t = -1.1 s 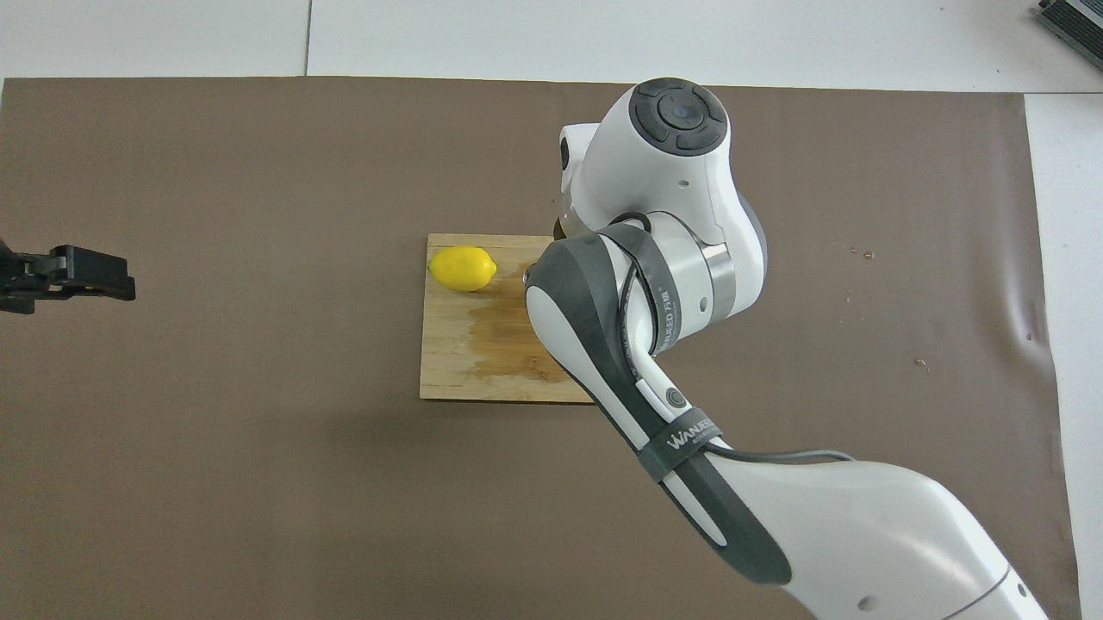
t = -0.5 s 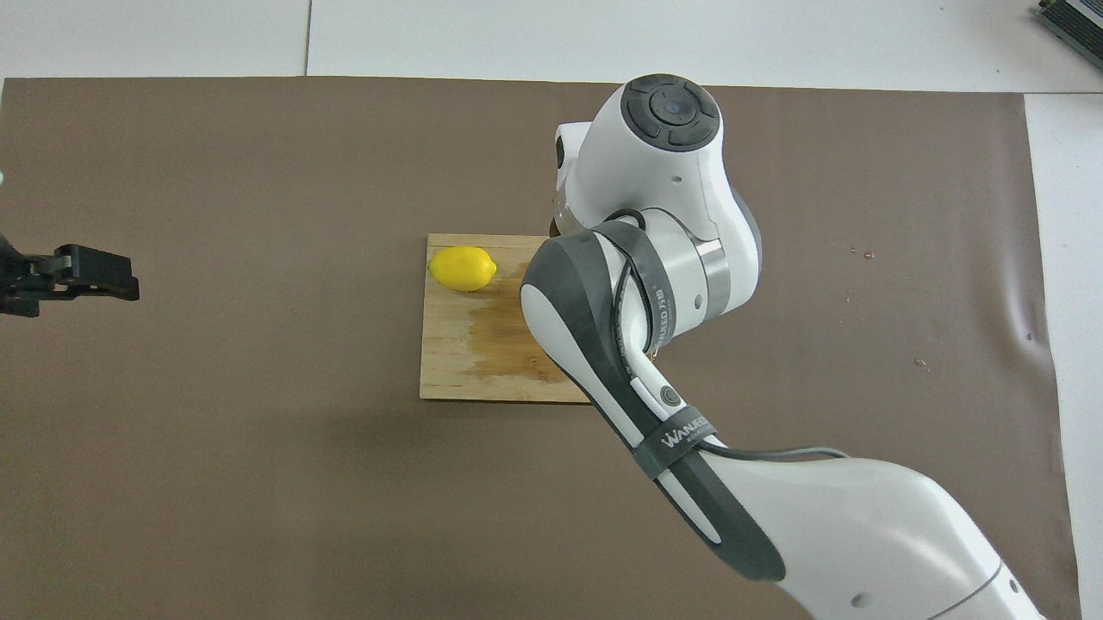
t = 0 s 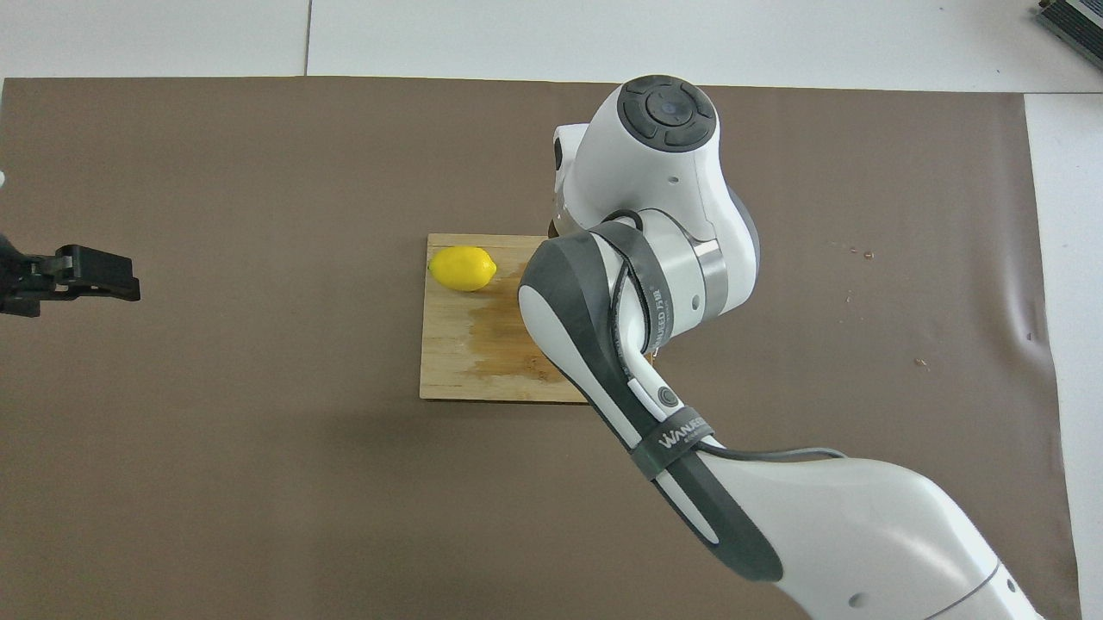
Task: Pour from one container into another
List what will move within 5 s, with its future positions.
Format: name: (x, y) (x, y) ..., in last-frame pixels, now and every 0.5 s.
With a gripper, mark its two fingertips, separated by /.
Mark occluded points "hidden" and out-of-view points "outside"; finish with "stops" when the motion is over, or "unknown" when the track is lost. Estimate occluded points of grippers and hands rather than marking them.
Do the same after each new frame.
small clear glass: hidden hidden hidden hidden hidden hidden (627, 213) (739, 226) (851, 239) (902, 259) (891, 286)
robot's right gripper: (567, 262)/(547, 288) (567, 263)/(547, 289) (567, 263)/(546, 289) (567, 263)/(544, 287) (566, 261)/(543, 285) (559, 249)/(535, 273) (632, 203)/(616, 231) (794, 161)/(785, 191) (897, 192)/(890, 223) (888, 246)/(882, 278) (878, 266)/(872, 296)

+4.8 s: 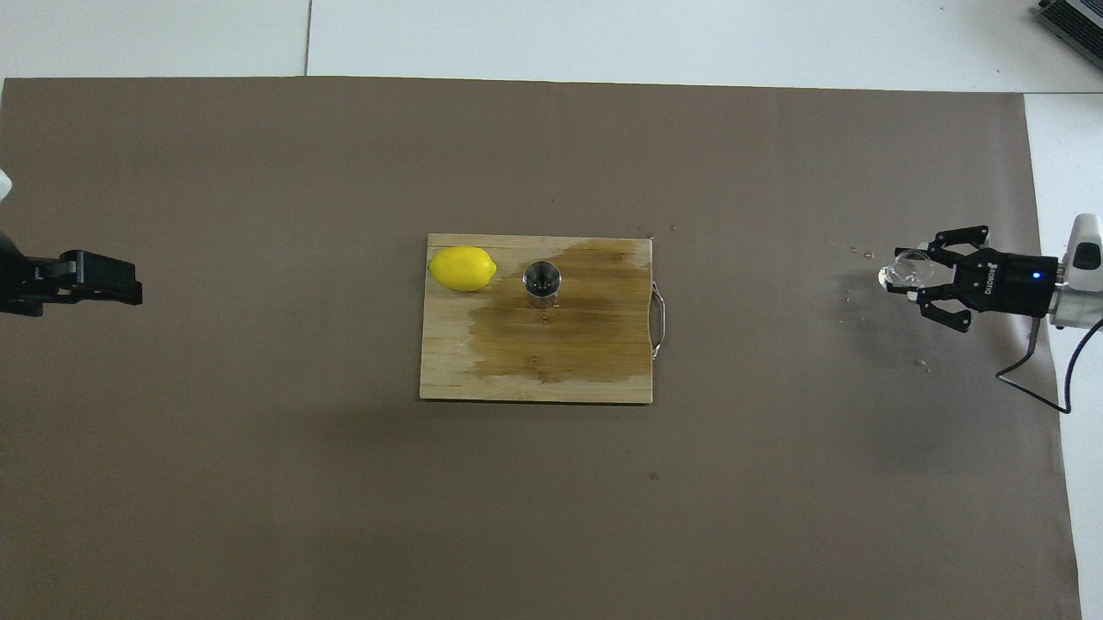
small clear glass: (903, 272) (880, 299) (870, 310) stops
robot's right gripper: (893, 254)/(886, 284) (865, 281)/(862, 311) (857, 292)/(855, 322) (864, 286)/(859, 333) (863, 265)/(858, 325) (885, 225)/(863, 273) (918, 220)/(857, 241) (983, 244)/(900, 241) outside/(1020, 280) (1099, 304)/(1000, 294) (1091, 312)/(992, 304)

